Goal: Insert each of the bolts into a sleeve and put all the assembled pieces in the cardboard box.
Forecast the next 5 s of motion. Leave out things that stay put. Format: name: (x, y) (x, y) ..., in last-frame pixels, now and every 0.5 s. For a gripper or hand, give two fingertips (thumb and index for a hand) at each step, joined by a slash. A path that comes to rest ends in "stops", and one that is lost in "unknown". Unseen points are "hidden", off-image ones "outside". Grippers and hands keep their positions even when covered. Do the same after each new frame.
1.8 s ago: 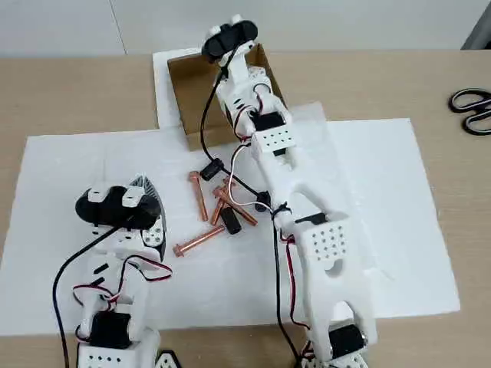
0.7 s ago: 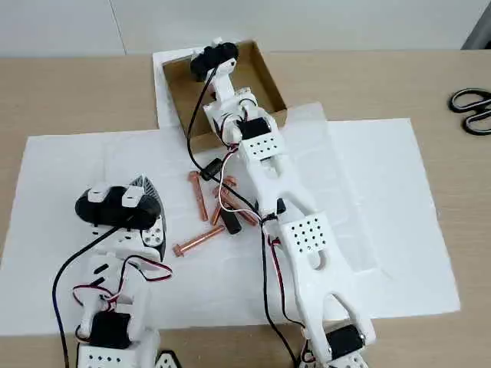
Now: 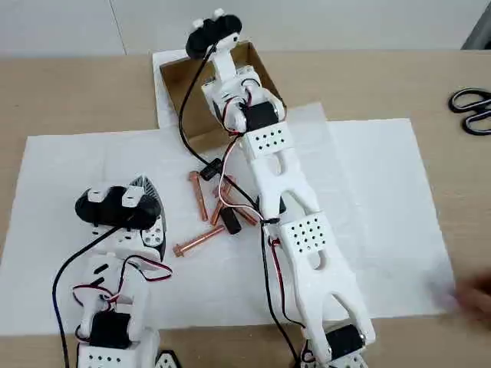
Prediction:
cardboard box: (223, 97) (224, 101) (226, 108) (220, 111) (217, 113) stops
copper bolt with black sleeve: hidden hidden (236, 123) (224, 128) (208, 132) (193, 133) stops
copper bolt: (198, 195) (196, 200) (192, 208) stops
copper bolt: (198, 241) (193, 246) (186, 254) stops
copper bolt: (222, 201) (219, 206) (216, 215) stops
copper bolt: (235, 205) (232, 212) (226, 222) stops
black sleeve: (276, 201) (273, 209) (268, 222) stops
black sleeve: (262, 202) (260, 210) (255, 225) (255, 223) (255, 222) (255, 222) (255, 222) (255, 222) (253, 222) (265, 247) (275, 259)
black sleeve: (212, 169) (211, 174) (209, 182) stops
black sleeve: (230, 220) (226, 227) (219, 238) stops
thin white paper sheet: (238, 209) (233, 214) (226, 223) stops
left gripper: (140, 176)/(144, 176) (140, 176)/(145, 176) (140, 176)/(145, 176) (141, 177)/(146, 177) (143, 179)/(147, 179) (145, 184)/(150, 184) (145, 191)/(150, 191) (143, 195)/(149, 195) stops
right gripper: (217, 110)/(242, 102) (226, 112)/(251, 105) (232, 117)/(256, 111) (225, 123)/(249, 116) (228, 133)/(250, 127) (244, 160)/(266, 154) (259, 192)/(281, 188) (263, 209)/(287, 206) (256, 217)/(283, 214) (250, 224)/(281, 218) (252, 227)/(281, 219)
human hand: (452, 293)/(463, 286) (369, 256)/(383, 248) (362, 268)/(366, 254) (318, 208)/(312, 187) (330, 208)/(325, 187) (375, 278)/(383, 265) (389, 312)/(402, 303) outside outside outside outside

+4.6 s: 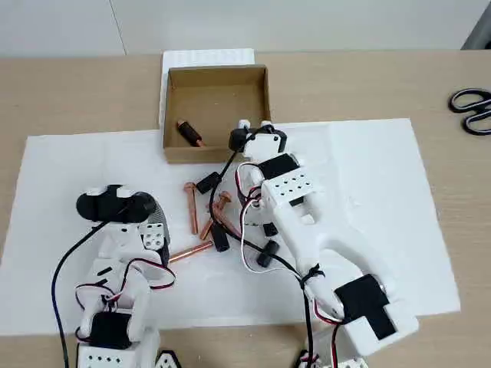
black sleeve: (269, 224) (269, 224) (270, 223) (271, 205) hidden (294, 140) (298, 168) (308, 178) (310, 178) (289, 186) (284, 186)
black sleeve: (268, 254) (277, 260) (282, 263) stops
left gripper: (143, 195)/(149, 195) (143, 195)/(149, 195) (143, 195)/(149, 195) (142, 191)/(147, 191) (142, 196)/(148, 196) (144, 200)/(150, 200) (144, 201)/(151, 202) (141, 202)/(148, 203) (138, 200)/(152, 200) (164, 198)/(187, 201) (175, 200)/(198, 201)
right gripper: (249, 225)/(281, 219) (252, 227)/(281, 219) (258, 226)/(281, 220) (263, 207)/(280, 203) (261, 161)/(279, 156) (276, 148)/(297, 143) (285, 169)/(307, 163) (295, 175)/(316, 171) (298, 174)/(319, 171) (277, 182)/(295, 174) (272, 182)/(290, 173)

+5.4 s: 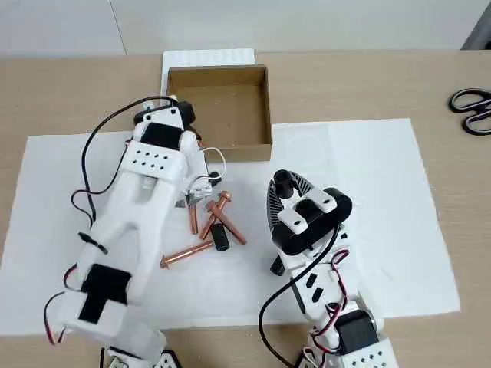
copper bolt: (192, 208) (192, 208) (192, 208) (193, 208) (193, 206) (181, 191) (163, 165) (143, 134) (138, 123) (163, 130) (215, 140)
black sleeve: (284, 184) (284, 186) (284, 187) (284, 187) (284, 187) (280, 183) (275, 177) (274, 174) (274, 174) (270, 177) (266, 179)
left gripper: (179, 203)/(201, 201) (180, 204)/(200, 203) (182, 202)/(199, 203) (186, 200)/(199, 201) (187, 198)/(197, 199) (175, 180)/(185, 180) (156, 151)/(166, 149) (136, 123)/(148, 120) (126, 117)/(141, 112) (147, 123)/(162, 118) (199, 133)/(218, 128)
right gripper: (272, 180)/(290, 172) (272, 182)/(290, 174) (272, 183)/(289, 175) (272, 183)/(289, 175) (272, 183)/(289, 175) (268, 179)/(286, 171) (263, 174)/(281, 164) (262, 172)/(281, 162) (261, 172)/(281, 161) (258, 175)/(277, 164) (254, 177)/(273, 166)

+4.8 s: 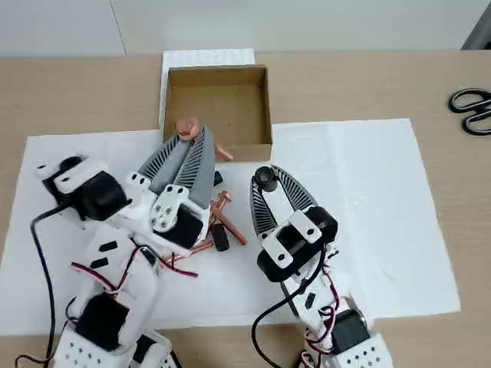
copper bolt: (203, 138) (232, 143) (247, 138) (250, 150) (255, 154) (262, 160) (262, 169) (263, 177) (266, 180) stops
left gripper: (186, 133)/(205, 127) (219, 134)/(238, 131) (233, 129)/(253, 127) (237, 139)/(256, 137) (244, 144)/(263, 143) (251, 150)/(270, 150) (251, 160)/(269, 162) (249, 167)/(282, 180) (252, 170)/(296, 197) (237, 162)/(283, 189) (226, 132)/(280, 160)

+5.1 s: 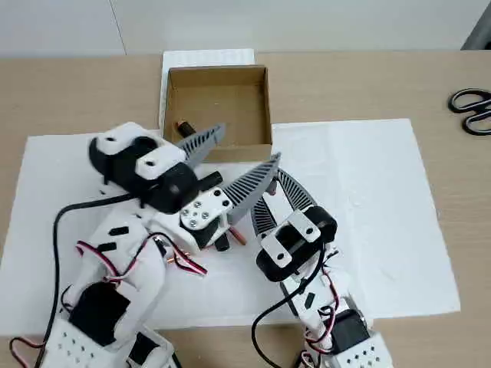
copper bolt: (267, 182) (265, 183) (265, 184) (285, 169) hidden hidden hidden hidden (243, 111) (247, 112) (248, 112)
black sleeve: (267, 181) (265, 185) (265, 185) (286, 172) hidden hidden hidden hidden hidden hidden hidden
left gripper: (225, 125)/(280, 153) (153, 130)/(161, 131) (143, 148)/(149, 149) (149, 166)/(153, 166) (145, 169)/(149, 169) (135, 169)/(140, 169) stops
right gripper: (254, 178)/(273, 166) (252, 182)/(271, 169) (251, 183)/(270, 170) (271, 168)/(292, 155) (268, 139)/(289, 129) (242, 110)/(260, 100) (214, 91)/(232, 84) (221, 103)/(238, 97) (233, 111)/(250, 106) (239, 114)/(257, 109) (239, 114)/(260, 108)

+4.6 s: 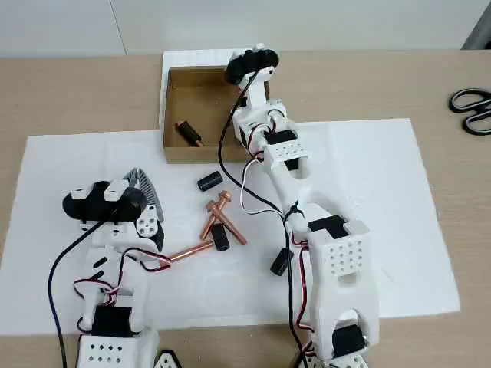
copper bolt: (248, 112) (248, 112) hidden hidden hidden hidden hidden (257, 118) stops
right gripper: (239, 114)/(259, 109) (239, 114)/(260, 108) (240, 116)/(263, 110) (238, 120)/(262, 113) (226, 127)/(249, 121) (225, 141)/(248, 134) (242, 165)/(267, 159) (256, 191)/(282, 189) (265, 216)/(292, 220) (272, 228)/(300, 238) (268, 238)/(298, 246)

